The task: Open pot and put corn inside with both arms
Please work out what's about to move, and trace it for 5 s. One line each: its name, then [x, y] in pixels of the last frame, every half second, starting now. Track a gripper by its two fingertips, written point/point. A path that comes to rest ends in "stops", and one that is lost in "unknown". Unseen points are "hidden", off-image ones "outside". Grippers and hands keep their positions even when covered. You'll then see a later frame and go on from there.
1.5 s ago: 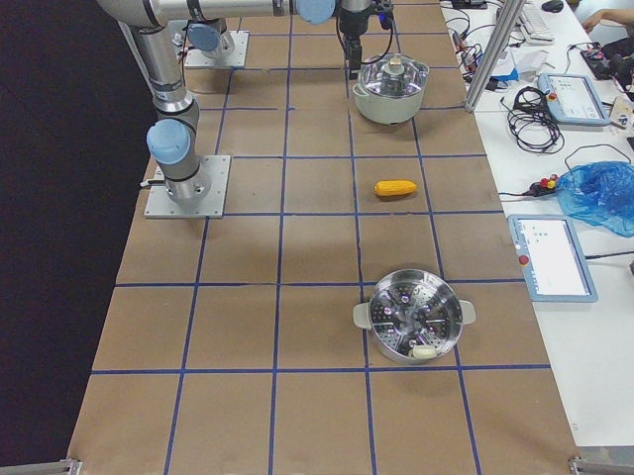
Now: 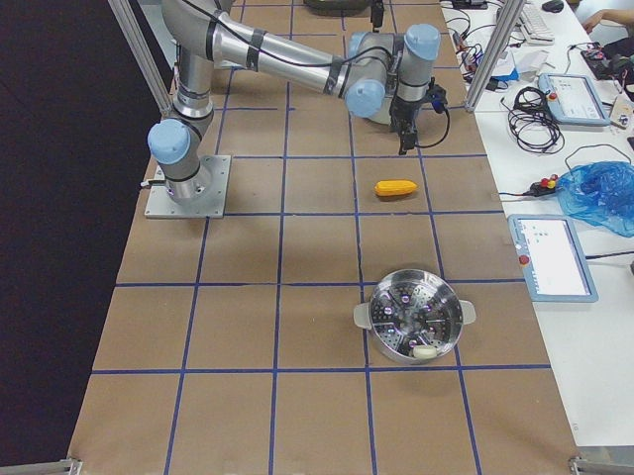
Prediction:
yellow corn cob: [395, 188] [395, 188] [395, 188] [398, 177] [403, 146] [404, 107] [403, 76] [395, 79] [390, 85] [390, 88] [389, 91]
glass pot lid: [393, 73] [393, 73] [393, 73] [393, 73] [393, 73] hidden hidden hidden hidden hidden [379, 47]
right gripper: [402, 155]/[404, 148] [401, 170]/[403, 162] [401, 185]/[401, 176] [402, 183]/[402, 174] [405, 153]/[406, 144] [406, 113]/[407, 105] [406, 81]/[406, 74] [397, 84]/[397, 77] [393, 87]/[393, 80] [394, 82]/[394, 74] [393, 76]/[393, 69]
left gripper: [376, 31]/[377, 25] [384, 45]/[385, 38] [392, 59]/[393, 52] [397, 67]/[397, 60] [396, 62]/[396, 57] [391, 45]/[391, 40] [386, 33]/[386, 28] [382, 37]/[382, 32] [381, 38]/[381, 32] [381, 33]/[381, 27] [380, 29]/[380, 23]

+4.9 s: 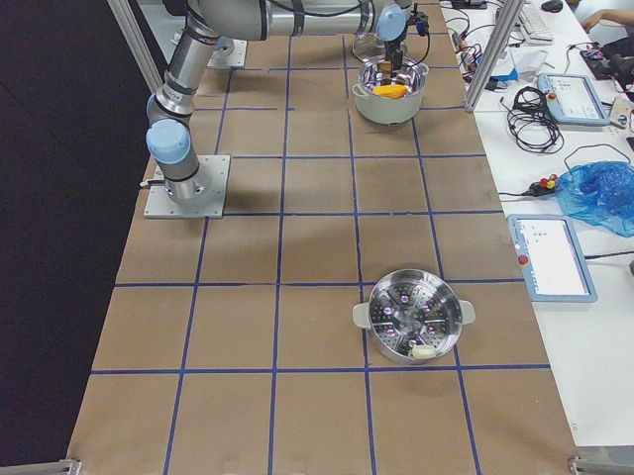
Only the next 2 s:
right gripper: [394, 77]/[394, 69] [377, 71]/[378, 64] [354, 75]/[355, 69] [349, 75]/[350, 69] [344, 74]/[345, 68]

